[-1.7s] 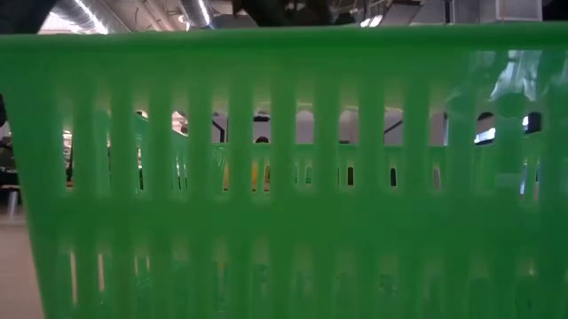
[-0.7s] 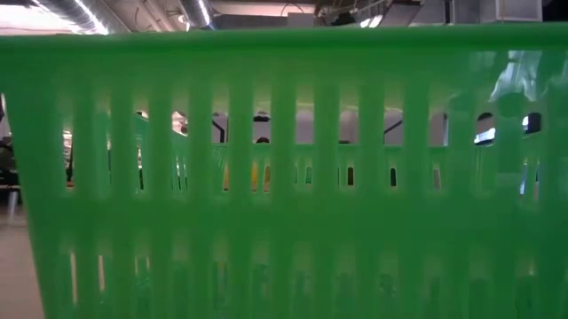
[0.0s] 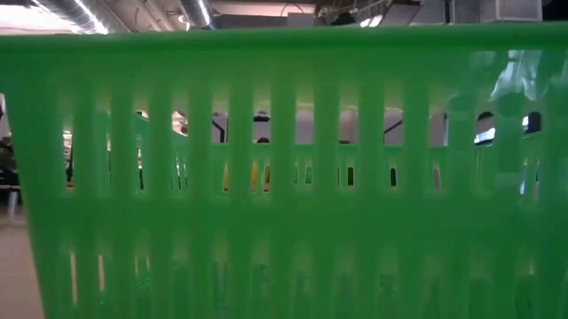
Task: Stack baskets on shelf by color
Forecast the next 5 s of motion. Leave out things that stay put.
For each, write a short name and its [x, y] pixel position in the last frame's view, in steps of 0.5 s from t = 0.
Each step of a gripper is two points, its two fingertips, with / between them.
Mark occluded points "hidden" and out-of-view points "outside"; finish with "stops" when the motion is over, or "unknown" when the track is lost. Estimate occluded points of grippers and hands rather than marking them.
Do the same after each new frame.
green plastic basket: [297, 177] [297, 177] [296, 161] [291, 119] [287, 78] [290, 62] [297, 84] [294, 108] [293, 141] [295, 149] [293, 148]
right gripper: outside [373, 111]/[387, 119] [367, 110]/[380, 116] [351, 85]/[361, 89] [336, 61]/[343, 63] [326, 56]/[331, 57] [322, 80]/[326, 81] [316, 109]/[320, 110] [316, 141]/[319, 141] [317, 146]/[321, 146] [313, 127]/[322, 130]

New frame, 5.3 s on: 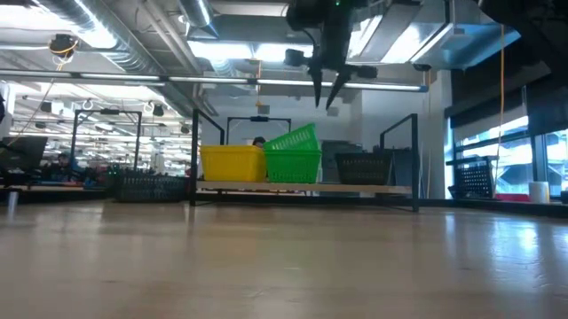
green plastic basket: [292, 146] [292, 146] [292, 146] [292, 146] [292, 152] [293, 161] stops
left gripper: outside outside outside outside outside outside outside outside [152, 69]/[158, 69] [151, 123]/[157, 122] [153, 152]/[158, 151]
right gripper: [317, 107]/[327, 110] [307, 108]/[316, 110] [304, 115]/[313, 116] [301, 121]/[310, 122] [304, 130]/[313, 131] [300, 103]/[309, 104] [322, 49]/[330, 51] outside outside outside outside

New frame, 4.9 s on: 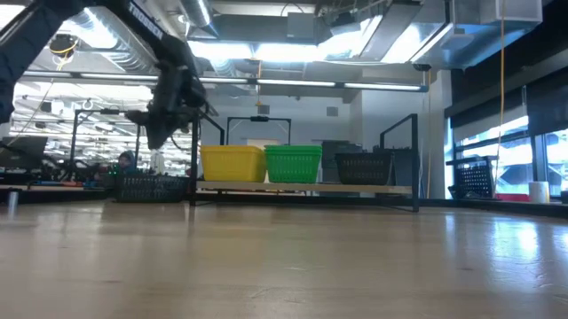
black plastic basket: [149, 189] [149, 189] [142, 179] [142, 183] [144, 186] [148, 187] [154, 148] [169, 81] [190, 45] [207, 35] [210, 35]
left gripper: [152, 149]/[157, 148] [155, 164]/[160, 164] [149, 175]/[154, 177] [139, 184]/[144, 185] [140, 187]/[145, 188] [141, 187]/[146, 188] [147, 142]/[151, 142] [162, 72]/[166, 71] [181, 38]/[185, 36] [198, 28]/[201, 26] [200, 29]/[203, 27]

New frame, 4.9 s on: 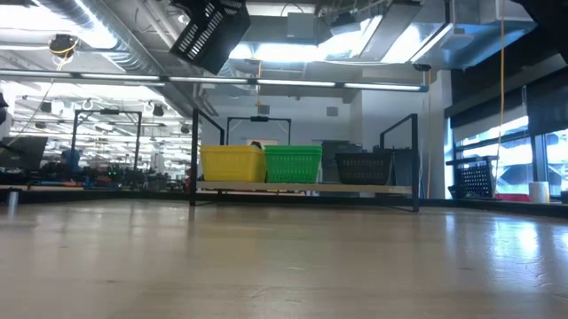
black plastic basket: [209, 35] [210, 34] [211, 32] [216, 37] [248, 50] [302, 58] [339, 62] [328, 48] [342, 14] [359, 31] [353, 83]
left gripper: [200, 29]/[203, 27] [201, 28]/[205, 27] [202, 27]/[206, 26] [201, 20]/[207, 19] [200, 10]/[206, 9] outside outside outside outside outside outside
right gripper: outside outside [245, 19]/[248, 20] [248, 22]/[251, 24] [275, 33]/[279, 34] [324, 44]/[328, 45] [359, 52]/[363, 53] [353, 35]/[357, 35] [371, 11]/[375, 12] [390, 30]/[393, 31] [376, 72]/[380, 73]

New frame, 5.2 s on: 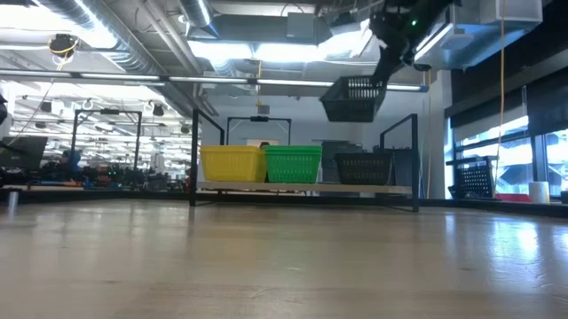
black plastic basket: [352, 99] [360, 129] [362, 137] [363, 153] [363, 165] stops
right gripper: [372, 87]/[375, 88] [374, 113]/[377, 114] [372, 118]/[377, 121] [371, 100]/[377, 103] [371, 82]/[376, 84] outside outside outside outside outside outside

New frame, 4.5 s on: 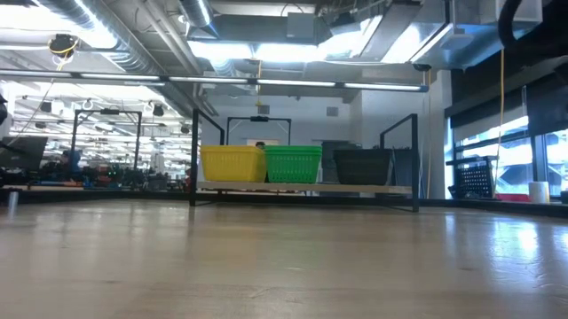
yellow plastic basket: hidden hidden hidden [525, 161] [375, 41] [292, 44] [274, 46] [271, 48] stops
right gripper: outside outside outside [529, 147]/[536, 148] [411, 21]/[417, 21] [306, 34]/[309, 34] [291, 40]/[294, 40] [288, 42]/[291, 41] stops

